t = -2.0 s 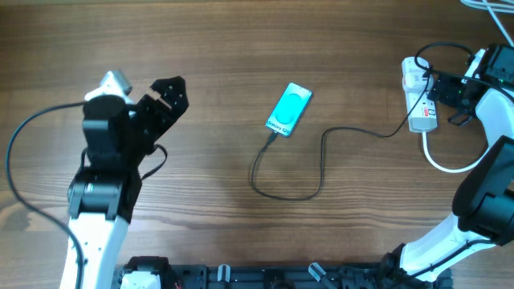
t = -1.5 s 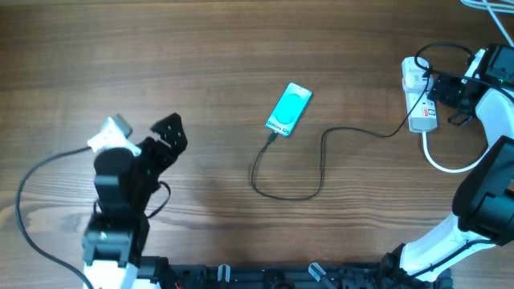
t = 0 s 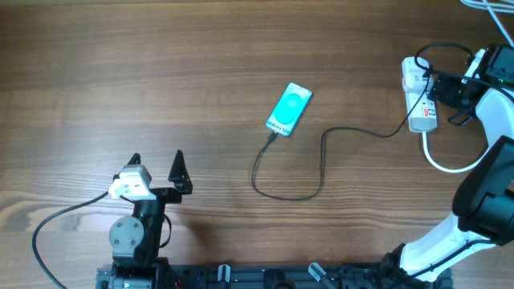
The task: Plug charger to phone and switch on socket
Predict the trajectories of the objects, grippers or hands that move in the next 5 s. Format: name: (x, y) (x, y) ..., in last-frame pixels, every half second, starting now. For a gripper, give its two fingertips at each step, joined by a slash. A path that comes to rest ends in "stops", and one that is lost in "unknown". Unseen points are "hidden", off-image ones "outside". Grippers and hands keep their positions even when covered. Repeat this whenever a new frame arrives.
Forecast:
robot's right gripper: (436, 90)/(474, 104) (436, 90)/(474, 104) (436, 90)/(474, 104) (436, 90)/(474, 104) (436, 90)/(474, 104) (436, 90)/(474, 104) (438, 88)/(476, 102) (473, 56)/outside (440, 47)/(486, 58) (379, 43)/(427, 40) (335, 99)/(374, 89)

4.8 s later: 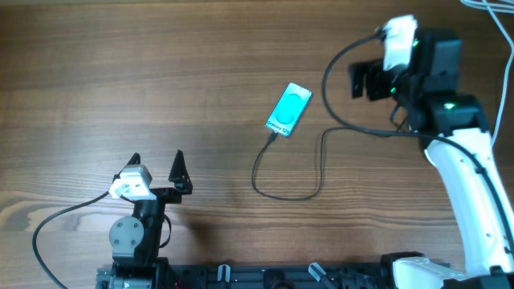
robot's right gripper: (348, 70)/(392, 61) (326, 126)/(361, 115) (327, 138)/(362, 125) (329, 162)/(363, 149) (332, 167)/(367, 155) (340, 163)/(379, 150) (357, 152)/(402, 143) stops

